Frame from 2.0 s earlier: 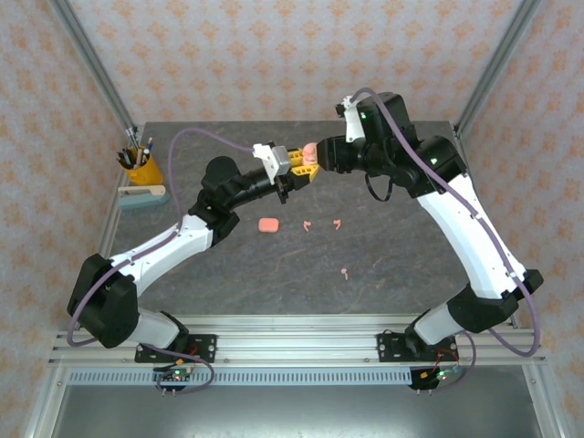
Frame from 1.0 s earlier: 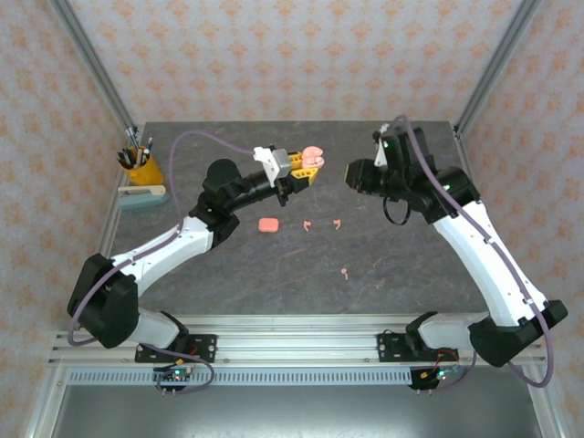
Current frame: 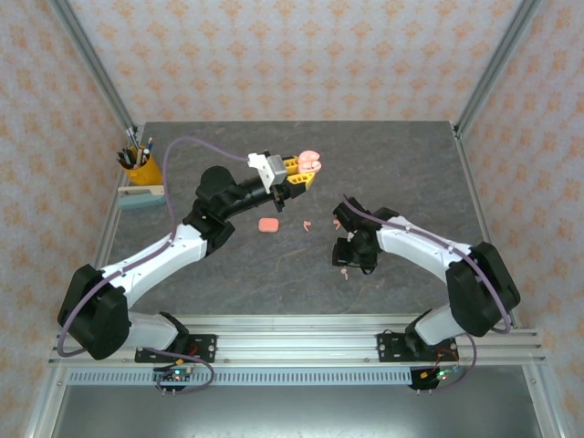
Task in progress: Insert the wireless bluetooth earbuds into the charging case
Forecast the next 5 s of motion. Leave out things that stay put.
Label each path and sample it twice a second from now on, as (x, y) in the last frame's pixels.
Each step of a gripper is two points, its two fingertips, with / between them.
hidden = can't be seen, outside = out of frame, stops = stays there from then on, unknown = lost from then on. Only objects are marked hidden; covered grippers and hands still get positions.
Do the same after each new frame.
round pale pink charging case: (309, 162) (309, 162) (309, 162) (309, 162) (308, 162) (308, 162) (308, 162) (308, 161) (307, 158) (306, 155) (313, 151)
robot's left gripper: (310, 165)/(313, 172) (310, 165)/(313, 172) (309, 164)/(312, 170) (309, 164)/(312, 170) (309, 165)/(312, 171) (309, 165)/(312, 171) (309, 165)/(312, 171) (308, 164)/(312, 171) (304, 158)/(308, 164) (305, 158)/(309, 164) (322, 151)/(326, 157)
robot's right gripper: (339, 263)/(355, 265) (337, 269)/(352, 269) (339, 270)/(352, 270) (339, 270)/(350, 270) (339, 271)/(349, 270) (340, 271)/(347, 270) (343, 271)/(348, 271) (339, 257)/(344, 257) (347, 198)/(353, 199) (360, 135)/(366, 136) (334, 120)/(339, 121)

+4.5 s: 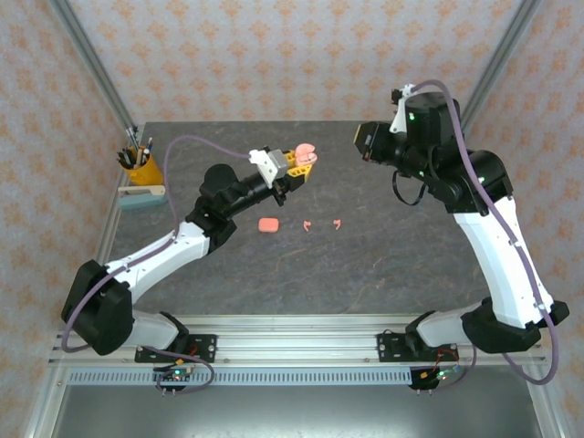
round pale pink charging case: (306, 155) (313, 151) (321, 148) (324, 146) (324, 146) (325, 146) (326, 148) (326, 148) (328, 148) (331, 152) (334, 144)
robot's left gripper: (305, 158)/(309, 164) (322, 151)/(326, 157) (326, 145)/(330, 151) (326, 146)/(330, 152) (326, 146)/(330, 152) (326, 147)/(330, 153) (327, 149)/(331, 155) (327, 150)/(331, 155) (328, 153)/(332, 159) (332, 163)/(335, 169) (332, 145)/(336, 148)
robot's right gripper: (360, 134)/(366, 135) (333, 120)/(339, 121) (322, 128)/(327, 128) (324, 131)/(329, 132) (324, 135)/(329, 136) (324, 138)/(328, 138) (316, 144)/(328, 143) (320, 132)/(337, 132) (329, 118)/(333, 119) (337, 152)/(339, 152) (363, 162)/(366, 163)

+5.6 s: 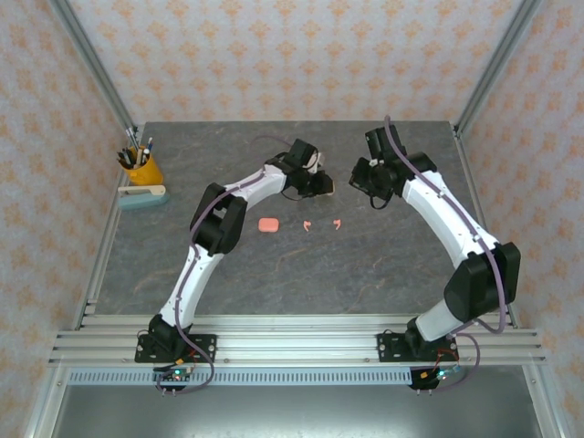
rectangular coral charging case: (268, 224) (268, 224) (268, 224) (268, 224) (268, 224) (269, 225) (274, 233) (280, 242) (270, 224) (261, 221) (252, 218)
robot's left gripper: (327, 191)/(331, 190) (312, 190)/(326, 186) (275, 156)/(302, 149) (190, 175)/(218, 158) (181, 184)/(207, 164) (184, 190)/(209, 169) (196, 206)/(218, 184) (208, 221)/(227, 198) (222, 237)/(241, 218) (238, 233)/(256, 220) (191, 200)/(211, 179)
robot's right gripper: (356, 182)/(360, 184) (349, 181)/(364, 189) (325, 187)/(346, 196) (262, 202)/(293, 207) (260, 219)/(288, 220) (260, 225)/(284, 225) (268, 229)/(285, 229) (275, 240)/(291, 242) (266, 220)/(281, 225) (262, 209)/(278, 217) (243, 202)/(267, 202)

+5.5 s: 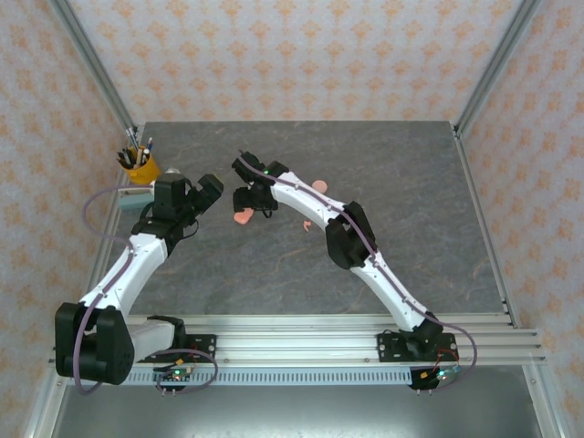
rectangular coral charging case: (244, 214) (256, 226) (259, 230) (260, 231) (263, 233) (267, 235) stops
robot's left gripper: (194, 205)/(216, 184) (198, 204)/(219, 183) (199, 191)/(220, 171) (199, 183)/(220, 162) (203, 185)/(222, 163) (205, 180)/(224, 158) stops
robot's right gripper: (241, 208)/(263, 207) (257, 223)/(280, 221) (246, 221)/(272, 212) (253, 239)/(275, 224) (252, 235)/(271, 224) (259, 236)/(282, 233) (260, 239)/(284, 234) (260, 242)/(283, 235) (260, 241)/(282, 235) (261, 238)/(283, 234) (264, 230)/(286, 228)

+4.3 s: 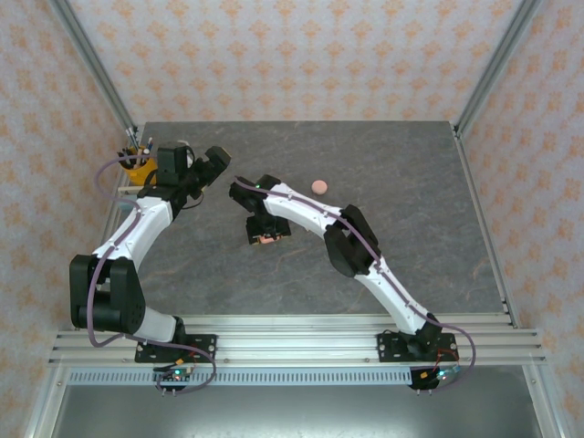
robot's right gripper: (260, 241)/(281, 236) (264, 230)/(286, 227) (263, 230)/(285, 228) (249, 233)/(270, 230) (247, 235)/(274, 231) (255, 236)/(283, 234) (258, 244)/(283, 242) (257, 242)/(281, 240) stops

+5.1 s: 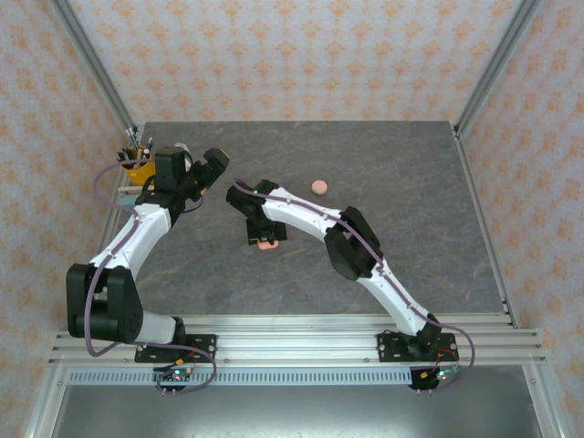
rectangular coral charging case: (268, 242) (276, 223) (282, 205) (281, 191) (274, 185) (270, 181) (266, 177) hidden hidden hidden hidden
robot's left gripper: (206, 181)/(224, 159) (206, 191)/(225, 170) (213, 216)/(231, 196) (246, 215)/(265, 204) (254, 206)/(268, 198) (260, 190)/(272, 183) (262, 189)/(273, 183) (264, 184)/(273, 178) (265, 182)/(273, 178) (267, 180)/(271, 178) (265, 174)/(269, 173)
robot's right gripper: (261, 242)/(278, 239) (269, 220)/(287, 220) (277, 200)/(294, 204) (274, 185)/(290, 192) (269, 176)/(284, 186) (264, 175)/(277, 187) (261, 172)/(273, 184) (262, 174)/(274, 186) (262, 173)/(273, 185) (262, 172)/(273, 184) (289, 156)/(303, 175)

